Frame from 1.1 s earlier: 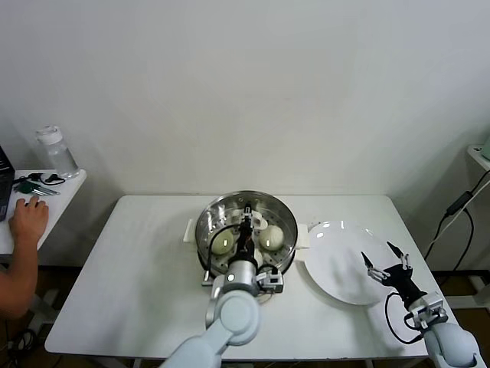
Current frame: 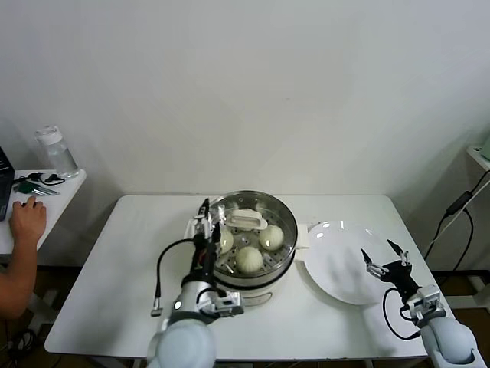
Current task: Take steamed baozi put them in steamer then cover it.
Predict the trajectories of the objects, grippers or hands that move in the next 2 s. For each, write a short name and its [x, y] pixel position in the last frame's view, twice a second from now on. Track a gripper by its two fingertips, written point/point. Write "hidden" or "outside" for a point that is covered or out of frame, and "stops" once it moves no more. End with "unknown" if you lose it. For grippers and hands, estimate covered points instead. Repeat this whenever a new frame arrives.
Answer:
robot's left gripper: [213, 200]/[223, 223] [168, 206]/[193, 225] [143, 224]/[176, 230] [129, 238]/[162, 239] [123, 243]/[157, 243]

